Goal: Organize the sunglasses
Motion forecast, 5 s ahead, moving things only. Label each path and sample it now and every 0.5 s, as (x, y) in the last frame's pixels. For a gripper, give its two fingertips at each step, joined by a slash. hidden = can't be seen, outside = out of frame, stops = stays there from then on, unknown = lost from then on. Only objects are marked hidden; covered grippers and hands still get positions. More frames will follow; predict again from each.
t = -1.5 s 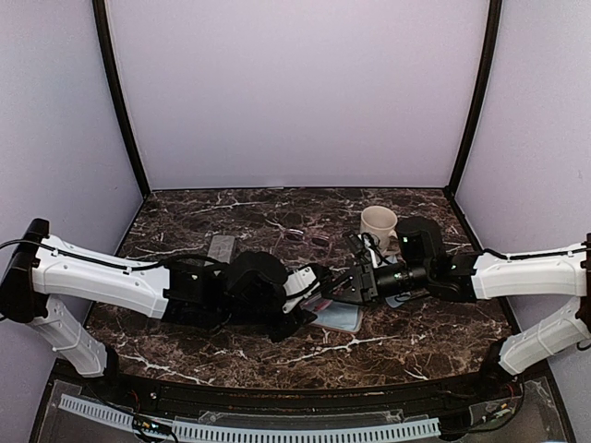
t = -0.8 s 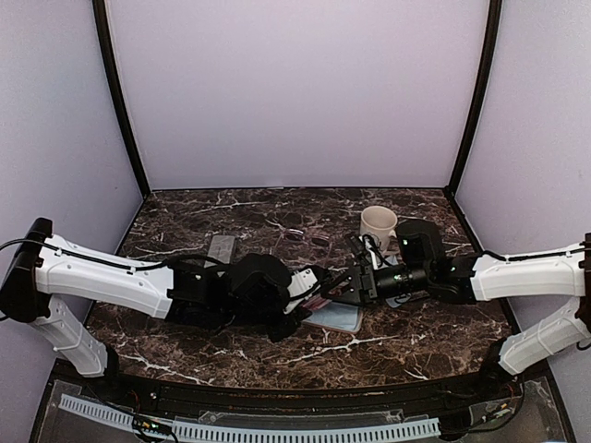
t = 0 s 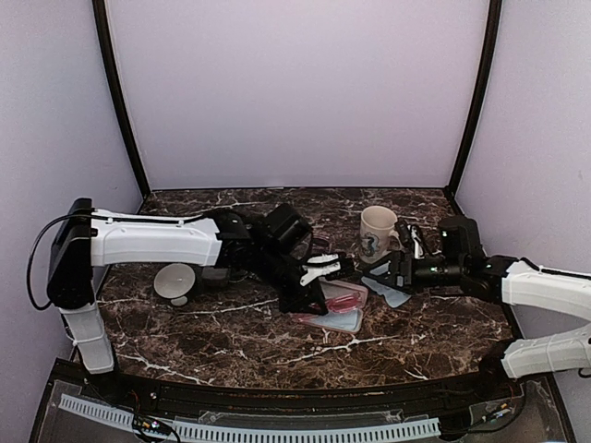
robot's left gripper: (324, 306)/(325, 314) (332, 315)/(330, 322) (326, 310)/(324, 316) (326, 316)/(324, 321) (327, 314)/(324, 322) (328, 308)/(325, 322) (328, 305)/(327, 319) (326, 297)/(325, 312) (329, 302)/(325, 328) (340, 293)/(337, 325) (342, 295)/(338, 329)
robot's right gripper: (364, 272)/(378, 279) (377, 285)/(388, 292) (379, 281)/(389, 289) (380, 285)/(390, 292) (380, 285)/(390, 293) (380, 289)/(389, 296) (381, 294)/(391, 302) (382, 296)/(390, 303) stops

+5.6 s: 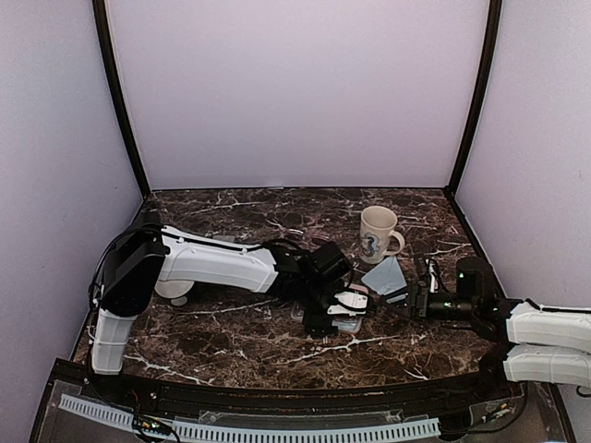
robot's left gripper: (340, 302)/(335, 334) (340, 305)/(335, 331) (340, 303)/(335, 334) (329, 304)/(326, 337) (303, 295)/(308, 330) (286, 292)/(300, 322) (292, 307)/(302, 327) (294, 310)/(303, 324) (292, 308)/(304, 320) stops
robot's right gripper: (381, 301)/(391, 306) (381, 301)/(391, 306) (381, 301)/(390, 306) (377, 291)/(390, 297) (358, 274)/(373, 279) (345, 284)/(358, 286) (344, 288)/(354, 289) (340, 292)/(348, 292) (333, 301)/(341, 299) (321, 302)/(331, 299) (313, 321)/(324, 315)

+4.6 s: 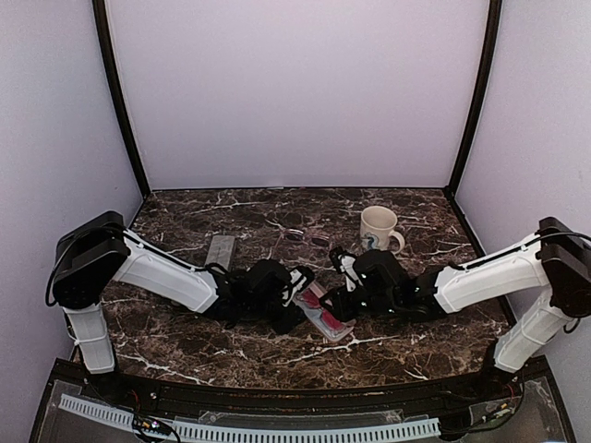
pink glasses case: (326, 310) (321, 309) (319, 308) (319, 307) (317, 307) (306, 305) (278, 294) (263, 286) stops
grey glasses case with green lining: (219, 259) (219, 259) (219, 259) (219, 259) (219, 259) hidden (219, 259) (218, 259) (217, 259) (218, 238) (242, 258)
robot's left gripper: (292, 307)/(304, 319) (291, 308)/(304, 319) (265, 309)/(284, 326) (263, 304)/(283, 322) (256, 300)/(278, 318) (224, 264)/(250, 275) (205, 240)/(233, 246) (205, 246)/(235, 254) (206, 253)/(231, 260) (209, 243)/(232, 249) (239, 240)/(259, 248)
robot's right gripper: (319, 303)/(330, 299) (314, 321)/(327, 315) (323, 327)/(353, 309) (324, 336)/(350, 317) (325, 335)/(346, 319) (314, 331)/(334, 315) (279, 316)/(300, 301) (263, 308)/(286, 296) (258, 305)/(287, 291) (265, 284)/(297, 271) (309, 292)/(337, 278)

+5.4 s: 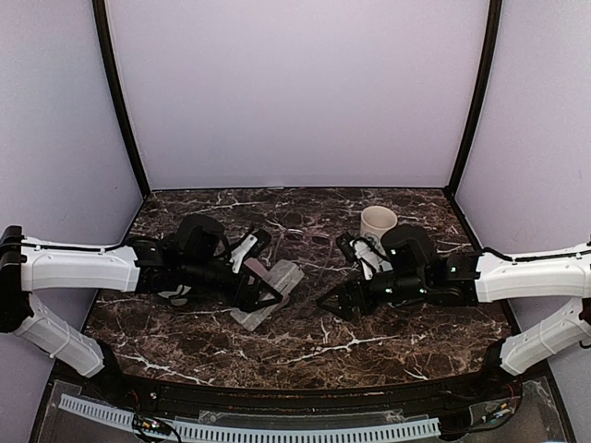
grey glasses case with green lining: (268, 294) (299, 318) (328, 330) (331, 330) (348, 343) (350, 343) (349, 343) (348, 340) (337, 318) (326, 300) (311, 305)
robot's left gripper: (265, 285)/(281, 298) (308, 315)/(330, 330) (321, 318)/(345, 334) (303, 330)/(333, 351) (331, 359)/(351, 380) (309, 350)/(329, 379) (266, 319)/(293, 341) (268, 324)/(296, 345) (274, 316)/(301, 333) (294, 291)/(304, 308) (304, 293)/(301, 317)
robot's right gripper: (318, 302)/(342, 288) (353, 294)/(381, 295) (367, 297)/(396, 299) (368, 305)/(397, 307) (370, 308)/(398, 311) (352, 339)/(384, 334) (332, 356)/(370, 341) (337, 356)/(367, 344) (341, 343)/(366, 332) (325, 314)/(343, 303) (314, 322)/(325, 307)

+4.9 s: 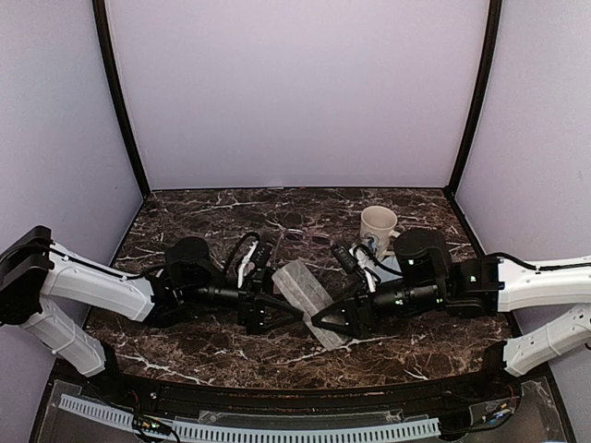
grey glasses case with green lining: (312, 305) (306, 305) (303, 309) (303, 311) (305, 316) (304, 319) (304, 322) (305, 321) (311, 317) (317, 321) (320, 322)
robot's left gripper: (304, 293)/(301, 317) (307, 297)/(299, 319) (307, 295)/(298, 318) (306, 297)/(297, 318) (304, 304)/(299, 322) (304, 309)/(300, 326) (304, 312)/(299, 329) (305, 311)/(299, 326) (301, 318)/(294, 332) (305, 318)/(300, 333) (307, 323)/(304, 336)
robot's right gripper: (314, 322)/(325, 307) (311, 322)/(319, 307) (309, 326)/(316, 311) (310, 326)/(316, 312) (309, 327)/(319, 311) (306, 330)/(318, 313) (306, 331)/(316, 315) (311, 322)/(318, 311) (333, 302)/(341, 297) (339, 302)/(350, 295) (335, 321)/(347, 309)

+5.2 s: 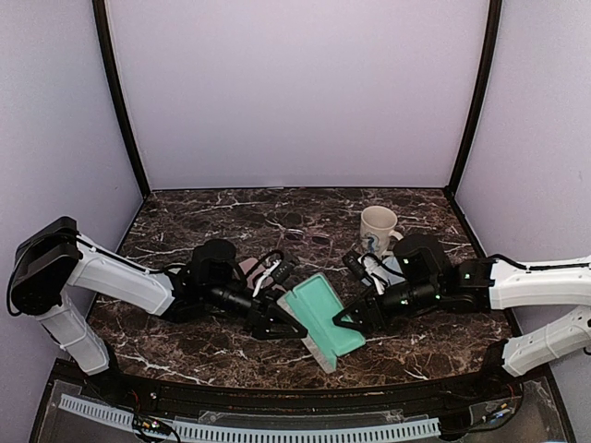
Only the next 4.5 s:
grey glasses case with green lining: (320, 321) (321, 320) (327, 315) (332, 309) (320, 316) (280, 342) (275, 342) stops
robot's left gripper: (309, 321)/(305, 334) (310, 321)/(306, 333) (310, 318)/(306, 331) (293, 320)/(295, 334) (236, 271)/(254, 281) (203, 263)/(230, 267) (203, 266)/(231, 270) (207, 271)/(236, 276) (213, 271)/(241, 276) (218, 274)/(245, 280)
robot's right gripper: (334, 322)/(344, 312) (336, 319)/(340, 314) (340, 313)/(342, 309) (353, 298)/(356, 294) (337, 307)/(340, 303) (289, 327)/(290, 321) (280, 331)/(282, 319) (278, 327)/(289, 299) (353, 279)/(374, 269) (391, 292)/(407, 288)

